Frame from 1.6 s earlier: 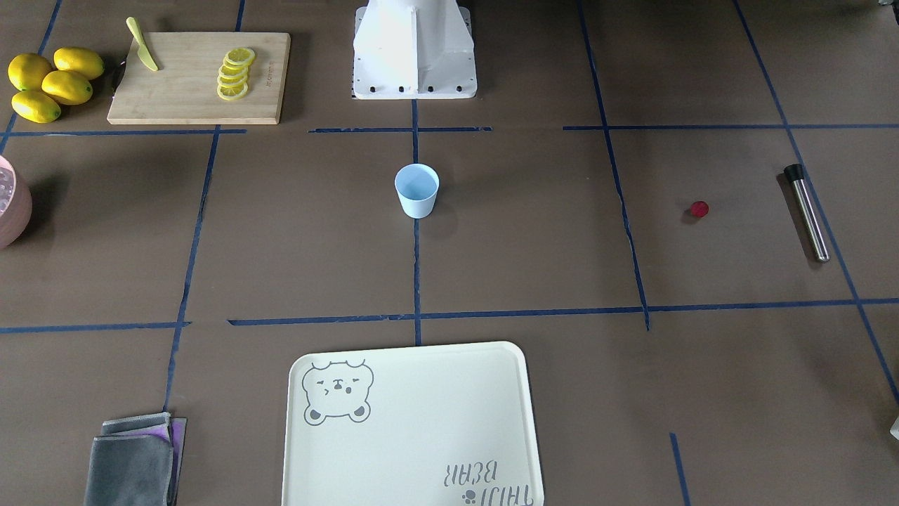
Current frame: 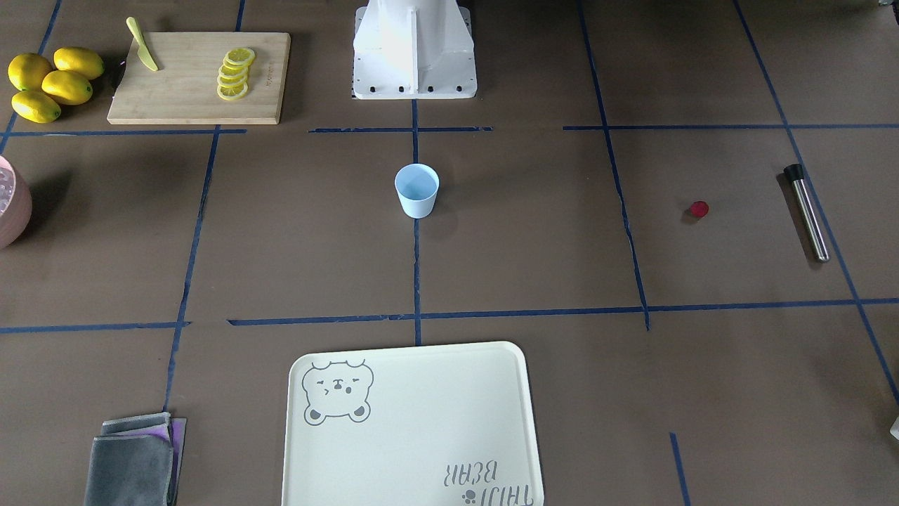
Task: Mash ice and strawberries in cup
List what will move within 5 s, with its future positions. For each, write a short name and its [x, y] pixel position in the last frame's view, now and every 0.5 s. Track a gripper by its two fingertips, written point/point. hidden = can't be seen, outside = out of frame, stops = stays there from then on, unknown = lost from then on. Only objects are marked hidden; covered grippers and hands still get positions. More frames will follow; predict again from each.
clear ice cube: hidden hidden hidden hidden hidden hidden hidden hidden hidden [32, 183] [144, 178]
robot's right gripper: outside outside outside outside outside outside outside outside outside [60, 183]/[47, 179] [218, 176]/[206, 173]

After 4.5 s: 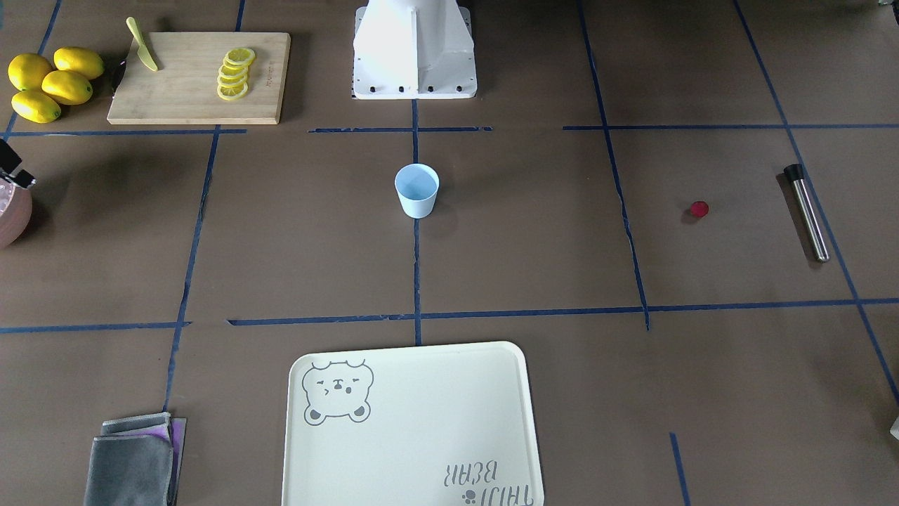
clear ice cube: [32, 183] [153, 177] [273, 172] [393, 167] [410, 177] [413, 189] stops
robot's right gripper: [69, 183]/[57, 179] [230, 175]/[219, 172] [363, 167]/[351, 164] [411, 166]/[399, 163] [418, 174]/[404, 169] [416, 180]/[387, 170] [309, 184]/[275, 174] [157, 188]/[105, 182] [16, 185]/outside outside outside

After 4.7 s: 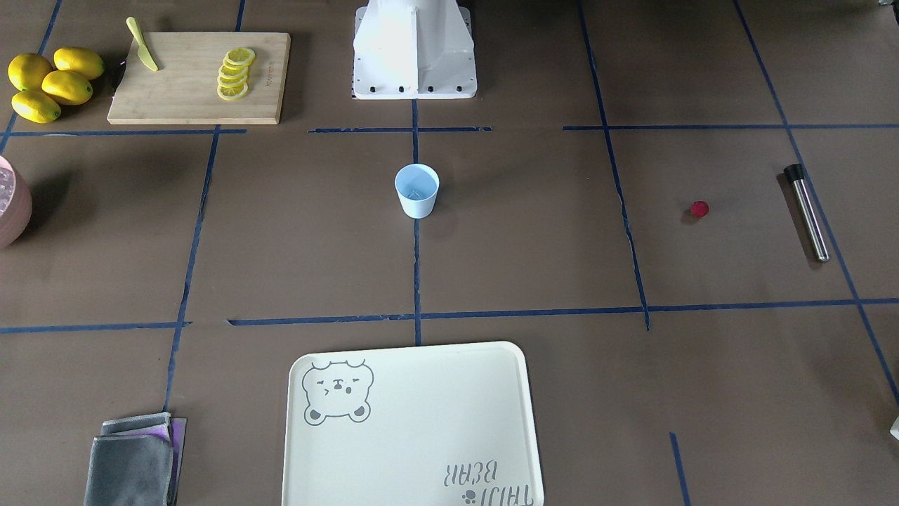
robot's right gripper: outside outside outside outside outside outside outside outside outside [70, 204]/[56, 205] [241, 185]/[229, 187]

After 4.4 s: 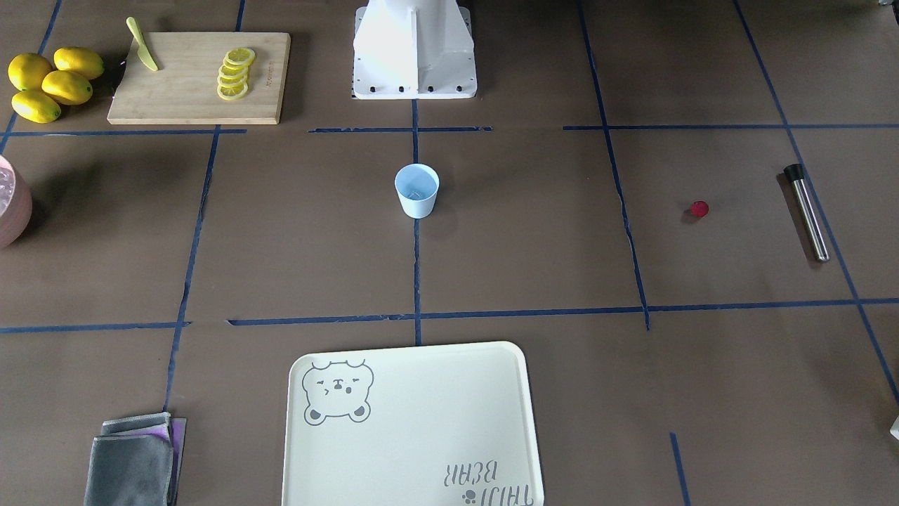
clear ice cube: hidden hidden hidden [397, 169] [410, 183] [417, 191] stops
robot's right gripper: [36, 206]/[21, 208] [204, 191]/[192, 192] [351, 169]/[339, 170] [409, 168]/[397, 168] [419, 175]/[403, 174] [421, 170]/[377, 170] [293, 184]/[248, 179] [84, 186]/[34, 184] outside outside outside

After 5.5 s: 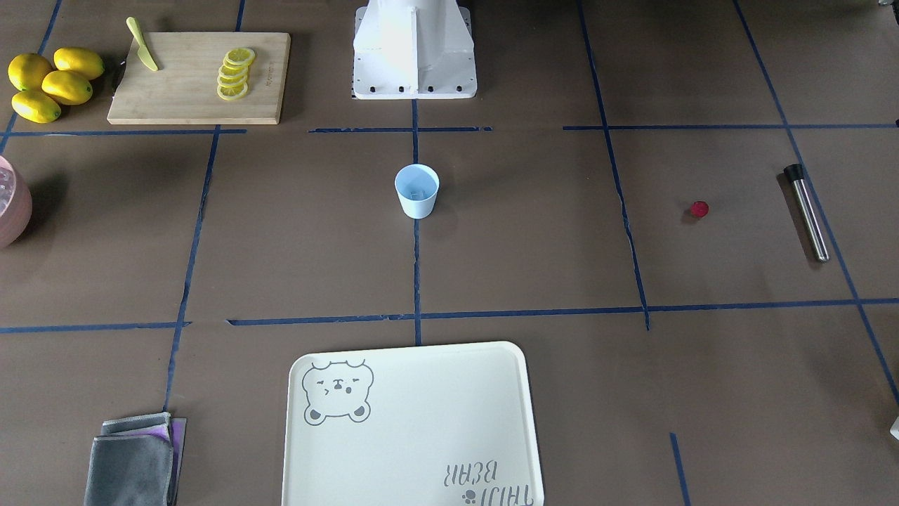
clear ice cube: hidden hidden hidden hidden hidden hidden hidden hidden [409, 171] [412, 181] [416, 193]
robot's right gripper: outside outside outside outside outside outside [155, 196]/[142, 196] [359, 175]/[346, 174] [416, 175]/[403, 174] [415, 178]/[401, 176] [418, 183]/[375, 175]

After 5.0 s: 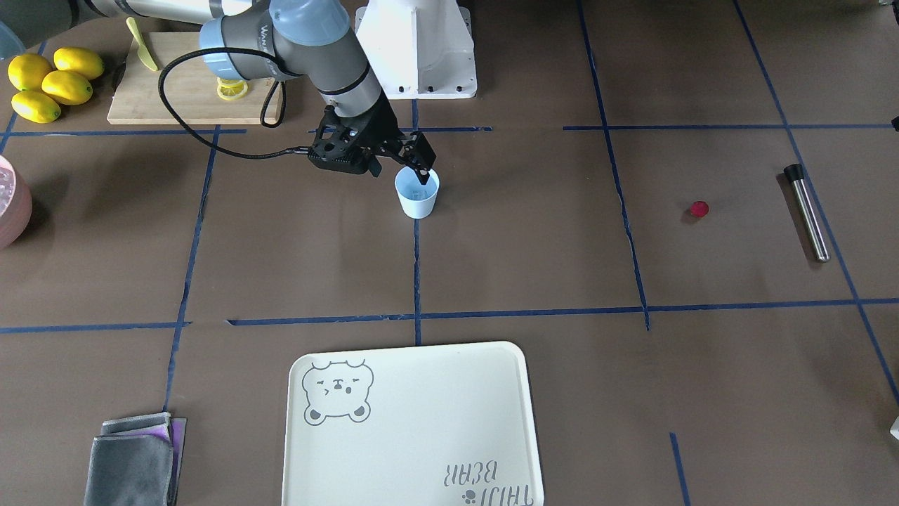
red strawberry: [698, 209] [698, 209] [698, 209] [698, 209] [698, 209] [698, 209] [698, 209] [668, 205] [604, 195] [541, 185] [472, 170]
robot's left gripper: outside/[897, 128] [890, 152]/[846, 143] [783, 176]/[739, 171] [728, 192]/[683, 193] [722, 203]/[678, 204] [721, 206]/[679, 206] [717, 208]/[680, 208] [713, 210]/[683, 210] [693, 216]/[678, 216] [579, 204]/[565, 202] [467, 169]/[452, 166]
robot's right gripper: [421, 182]/[378, 175] [325, 194]/[279, 185] [226, 206]/[175, 201] [213, 208]/[161, 204] [212, 209]/[160, 205] [212, 210]/[160, 205] [212, 210]/[161, 205] [213, 210]/[161, 205] [213, 209]/[162, 205] [210, 208]/[158, 204] [190, 214]/[137, 209]

